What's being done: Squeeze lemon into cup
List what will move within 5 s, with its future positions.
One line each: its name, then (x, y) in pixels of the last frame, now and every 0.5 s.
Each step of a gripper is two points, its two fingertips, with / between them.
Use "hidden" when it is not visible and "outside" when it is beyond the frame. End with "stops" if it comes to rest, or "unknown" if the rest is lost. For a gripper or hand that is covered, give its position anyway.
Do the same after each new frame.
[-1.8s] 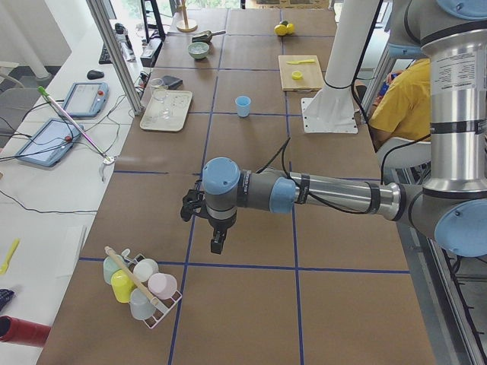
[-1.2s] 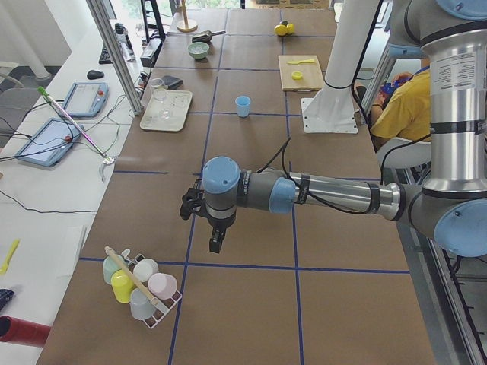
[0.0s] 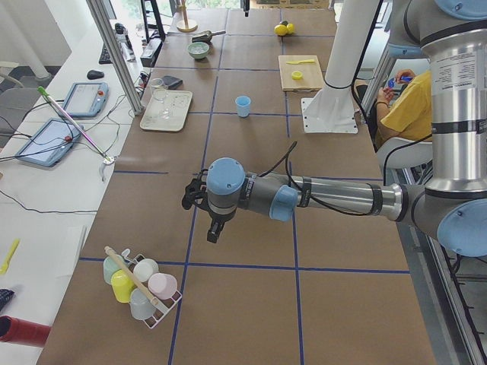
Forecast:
robot's right gripper: (246, 19)/(245, 14) (256, 34)/(255, 29) (269, 50)/(268, 45) (285, 65)/(284, 59) (294, 75)/(293, 67) (296, 80)/(295, 71) (295, 82)/(295, 73) (297, 82)/(296, 73) stops

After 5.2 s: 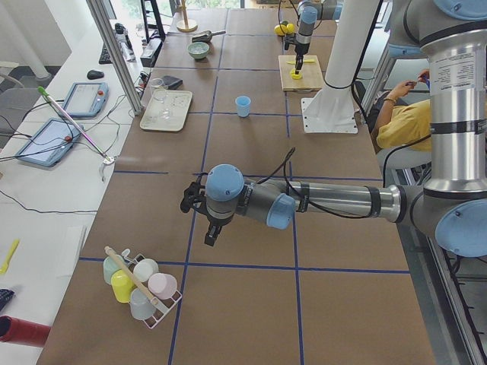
yellow lemon slice: (295, 73) (293, 73) (290, 72) (284, 71) (279, 71) (268, 78) (256, 86) (244, 94) hidden hidden hidden
yellow lemon slice: (295, 75) (293, 74) (289, 74) (283, 75) (277, 75) (279, 85) (281, 95) (283, 106) stops
robot's right gripper: (297, 77)/(297, 73) (294, 74)/(294, 71) (292, 72)/(292, 69) (288, 70)/(288, 68) (282, 72)/(283, 70) (268, 76)/(269, 74) (251, 85)/(253, 82) (245, 97)/(247, 94) (243, 100)/(245, 97) stops

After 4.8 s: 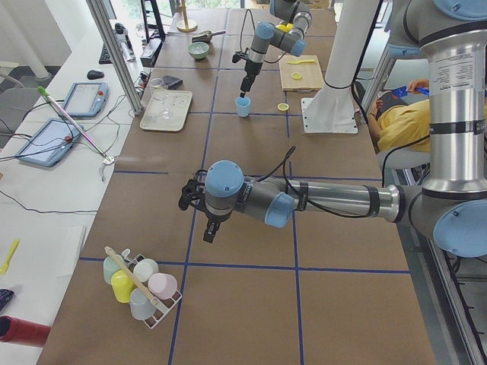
steel muddler with black tip: hidden hidden (247, 201) (247, 201) (247, 201) (247, 201) (247, 200) (247, 200) (243, 172) (236, 130) (229, 88)
robot's left gripper: (210, 236)/(220, 211) (210, 230)/(219, 206) (218, 215)/(223, 194) (227, 208)/(231, 189) (231, 209)/(234, 192) (232, 209)/(235, 194) (233, 209)/(236, 196) (234, 205)/(235, 199) (232, 185)/(234, 180) (221, 122)/(224, 118) (216, 84)/(220, 80)
robot's right gripper: (242, 100)/(247, 94) (242, 99)/(248, 93) (244, 86)/(249, 80) (244, 68)/(246, 61) (243, 61)/(245, 54) (243, 60)/(244, 53) (243, 60)/(245, 53) (243, 60)/(245, 53) (243, 60)/(244, 53) (242, 58)/(244, 51) (241, 56)/(242, 49)

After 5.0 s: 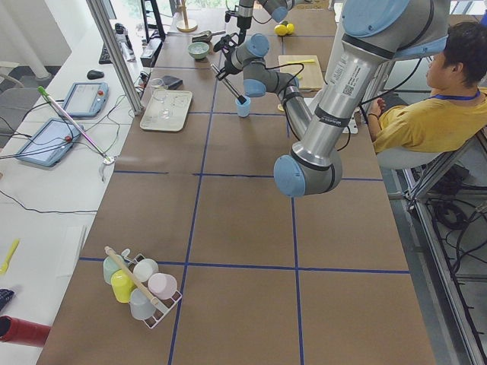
steel muddler with black tip: (228, 84) (228, 80) (227, 77) (228, 77) (231, 81) (234, 85) (234, 88) (234, 90) (234, 92) (234, 86) (232, 73)
robot's left gripper: (216, 82)/(220, 78) (218, 67)/(222, 64) (217, 65)/(221, 61) (222, 73)/(225, 70) (227, 75)/(230, 72) (227, 80)/(230, 76) (226, 83)/(229, 80) (227, 86)/(230, 83) (228, 88)/(231, 85) (229, 84)/(232, 81) (228, 63)/(231, 60)

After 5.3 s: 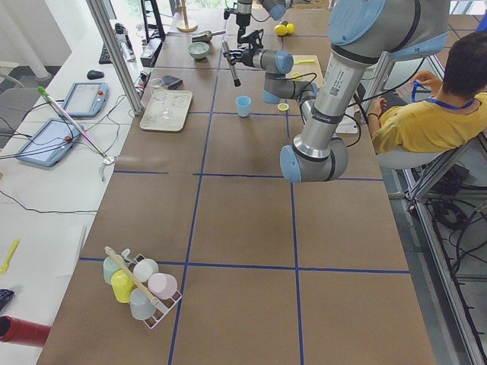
steel muddler with black tip: (231, 64) (233, 97) (234, 130) (235, 163) (237, 175) (240, 187) (241, 196) (241, 198) (241, 201) stops
robot's left gripper: (223, 56)/(227, 53) (216, 75)/(220, 72) (213, 115)/(217, 112) (222, 168)/(223, 162) (226, 193)/(226, 188) (228, 199)/(228, 194) (228, 201)/(229, 196) (229, 205)/(229, 200) (229, 207)/(229, 201) (228, 208)/(229, 200) (226, 205)/(229, 188)

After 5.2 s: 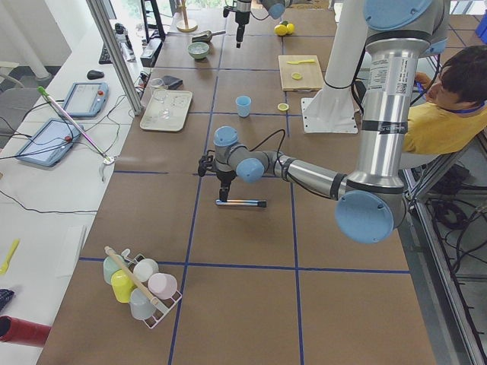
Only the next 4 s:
robot's left gripper: (221, 198)/(226, 181) (208, 199)/(217, 180) (204, 220)/(216, 198) (208, 244)/(221, 221) (216, 256)/(226, 231) (216, 253)/(226, 228) (206, 244)/(219, 220) (210, 247)/(221, 222) (221, 248)/(229, 223)
robot's right gripper: (238, 49)/(241, 43) (236, 34)/(237, 28) (236, 20)/(235, 15) (239, 14)/(237, 8) (240, 10)/(238, 5) stops

